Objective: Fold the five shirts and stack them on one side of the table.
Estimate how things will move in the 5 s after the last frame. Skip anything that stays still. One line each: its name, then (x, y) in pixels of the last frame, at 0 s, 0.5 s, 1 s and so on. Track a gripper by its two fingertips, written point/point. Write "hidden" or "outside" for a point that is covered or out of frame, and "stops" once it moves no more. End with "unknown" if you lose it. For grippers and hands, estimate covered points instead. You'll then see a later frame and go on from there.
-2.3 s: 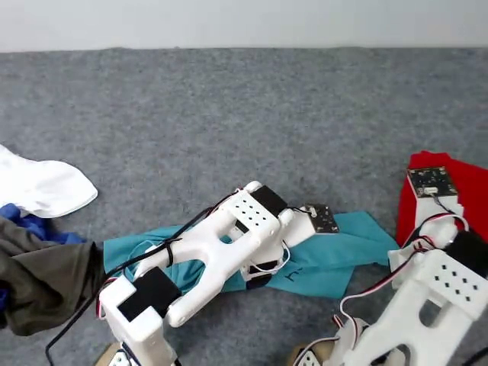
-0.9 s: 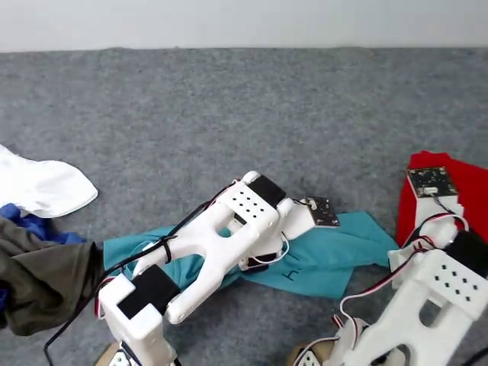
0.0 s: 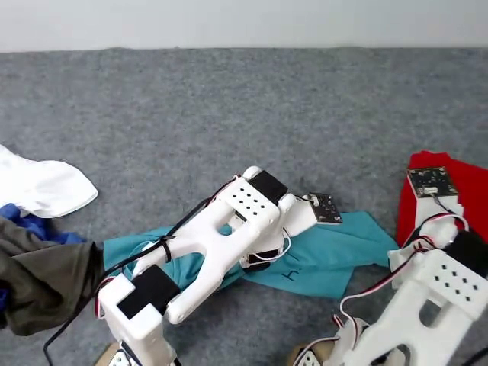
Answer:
teal printed T-shirt: (250, 256) (250, 256) (249, 255) (247, 254) (244, 253) (243, 253) (240, 252) (237, 250) (231, 246) (230, 249) (224, 242)
left gripper: (249, 259)/(245, 252) (246, 255)/(242, 248) (241, 249)/(236, 242) (231, 244)/(226, 238) (222, 239)/(216, 233) (216, 236)/(210, 230) (206, 230)/(200, 224) (193, 220)/(188, 215) (172, 213)/(166, 208) (153, 225)/(147, 220) (126, 209)/(120, 204)
right gripper: (408, 259)/(400, 259) (408, 259)/(400, 259) (408, 259)/(400, 259) (378, 250)/(368, 254) (349, 241)/(336, 248) (346, 231)/(331, 240) (345, 229)/(328, 239) (341, 233)/(323, 242) (340, 235)/(323, 245) (333, 236)/(324, 242) (328, 232)/(320, 238)

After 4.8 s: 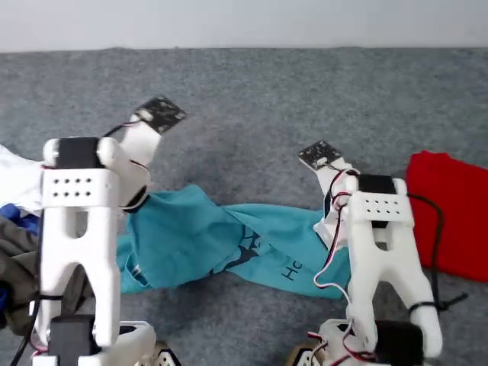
teal printed T-shirt: (225, 244) (222, 239) (220, 240) (220, 239) (220, 239) (222, 242) (221, 238) (221, 233) (221, 228) (220, 209) (207, 148)
left gripper: (130, 213)/(124, 207) (119, 204)/(113, 199) (121, 210)/(115, 205) (121, 210)/(115, 205) (123, 212)/(117, 207) (133, 215)/(127, 210) (128, 210)/(122, 206) (121, 198)/(114, 193) (117, 183)/(111, 179) (107, 155)/(99, 151) (55, 66)/(46, 63)
right gripper: (332, 225)/(326, 230) (323, 242)/(310, 250) (307, 242)/(294, 255) (300, 236)/(292, 242) (304, 230)/(298, 236) (307, 239)/(300, 249) (307, 220)/(301, 225) (312, 201)/(306, 206) (320, 181)/(313, 187) (336, 150)/(329, 156) (366, 95)/(357, 101)

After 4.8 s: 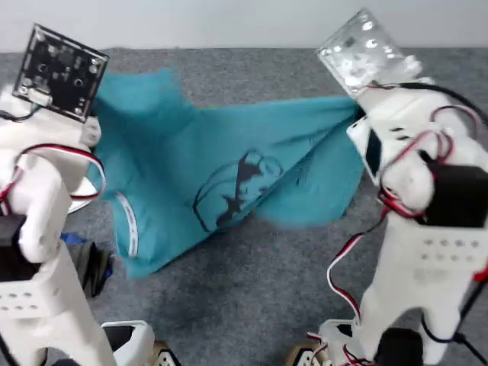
teal printed T-shirt: (213, 163) (197, 126) (187, 166) (201, 178) (216, 190) (222, 189) (213, 170) (202, 164) (201, 188) (203, 215) (203, 223)
left gripper: (84, 107)/(75, 102) (11, 4)/(2, 5) outside outside outside (122, 64)/(116, 60) (117, 25)/(111, 23) (111, 12)/(104, 9) (116, 86)/(111, 81) (127, 159)/(122, 153) (136, 233)/(132, 227)
right gripper: (366, 105)/(358, 112) (366, 79)/(356, 85) (450, 124)/(431, 131) (410, 119)/(396, 126) (371, 114)/(361, 120) (342, 106)/(335, 111) (329, 91)/(323, 96) (306, 95)/(300, 100) (311, 123)/(305, 128) (325, 165)/(318, 170) (333, 197)/(328, 203)

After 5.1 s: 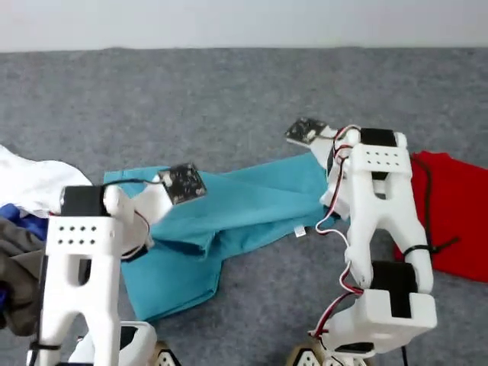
left gripper: (138, 248)/(133, 242) (142, 265)/(137, 259) (147, 277)/(137, 259) (148, 250)/(130, 236) (157, 240)/(137, 230) (164, 246)/(145, 237) (159, 258)/(140, 249) (152, 251)/(132, 241) (146, 242)/(127, 232) (143, 230)/(124, 223) (148, 226)/(129, 218)
right gripper: (335, 204)/(329, 209) (335, 204)/(329, 210) (345, 195)/(334, 208) (343, 165)/(326, 176) (326, 155)/(308, 165) (320, 156)/(302, 165) (322, 149)/(303, 158) (306, 144)/(288, 155) (301, 148)/(284, 159) (304, 157)/(287, 168) (311, 148)/(293, 158)

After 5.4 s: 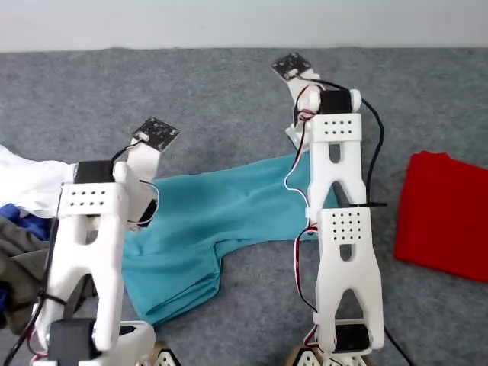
left gripper: (152, 223)/(133, 213) (114, 230)/(94, 226) (106, 227)/(87, 223) (87, 231)/(68, 229) outside outside outside outside outside outside outside
right gripper: (316, 141)/(298, 151) (313, 175)/(299, 185) (329, 210)/(317, 220) (312, 190)/(298, 200) (239, 220)/(229, 233) (204, 239)/(196, 254) (181, 252)/(175, 267) (166, 272)/(162, 288) (166, 253)/(160, 269) (163, 217)/(155, 232) (167, 226)/(160, 241)

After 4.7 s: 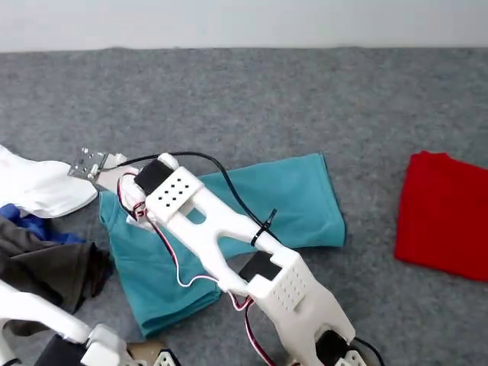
teal printed T-shirt: (210, 230) (210, 230) (210, 230) (210, 230) (210, 230) (210, 231) (212, 230) (219, 223) (224, 218) stops
right gripper: (160, 205)/(152, 220) (172, 240)/(165, 255) (200, 264)/(194, 281) (187, 280)/(185, 299) (182, 289)/(182, 307) (179, 293)/(179, 305) (176, 286)/(175, 293) (173, 262)/(172, 268) (180, 237)/(177, 243) (181, 238)/(176, 248) (181, 239)/(175, 252)

